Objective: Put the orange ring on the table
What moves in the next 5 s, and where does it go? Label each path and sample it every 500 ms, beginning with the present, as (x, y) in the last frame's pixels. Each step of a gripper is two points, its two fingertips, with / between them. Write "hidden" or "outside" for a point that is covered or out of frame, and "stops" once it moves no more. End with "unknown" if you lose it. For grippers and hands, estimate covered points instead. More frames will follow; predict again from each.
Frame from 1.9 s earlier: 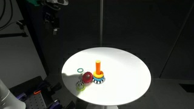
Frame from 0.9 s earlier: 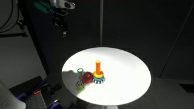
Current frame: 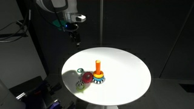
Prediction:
gripper: (78, 48)/(73, 43) (83, 55)/(80, 51) (87, 59)/(84, 55) (90, 63)/(87, 58) (90, 64)/(87, 58) (91, 65)/(89, 59) (92, 70)/(90, 63) (93, 72)/(91, 65) (94, 75)/(91, 68) (95, 77)/(92, 70) (96, 78)/(93, 71)

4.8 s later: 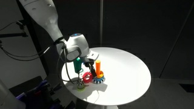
orange ring: (99, 74) (99, 74) (99, 74) (99, 74) (99, 74) (100, 74) (102, 73) (102, 68) (102, 63) (101, 58) (98, 56)
orange peg with striped base: (99, 74) (99, 74) (99, 74) (99, 74) (99, 74) (100, 74) (102, 74) (102, 73) (102, 71) (100, 69) (100, 70)
blue ring: (99, 78) (99, 78) (99, 78) (99, 78) (99, 78) (100, 78) (101, 78) (102, 76) (102, 74) (100, 73) (100, 74)
gripper: (96, 78)/(93, 71) (96, 78)/(93, 71) (96, 77)/(93, 71) (97, 78)/(95, 71) (99, 77)/(96, 72) (99, 76)/(98, 72) (101, 75)/(99, 71) (101, 71)/(100, 67) (101, 64)/(100, 61) (99, 60)/(98, 57) (97, 58)/(95, 55)

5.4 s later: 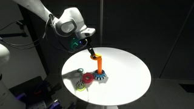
orange ring: (96, 57) (96, 59) (97, 62) (97, 64) (97, 67) (95, 71) (92, 75) (91, 80) (90, 83) (93, 85) (97, 89)
gripper: (95, 59)/(93, 56) (94, 63)/(92, 60) (95, 66)/(93, 62) (96, 67)/(93, 63) (95, 69)/(93, 66) (93, 74)/(91, 70) (91, 79)/(88, 74) (89, 82)/(87, 78) (89, 85)/(86, 81) (93, 88)/(89, 84) (99, 92)/(93, 86)

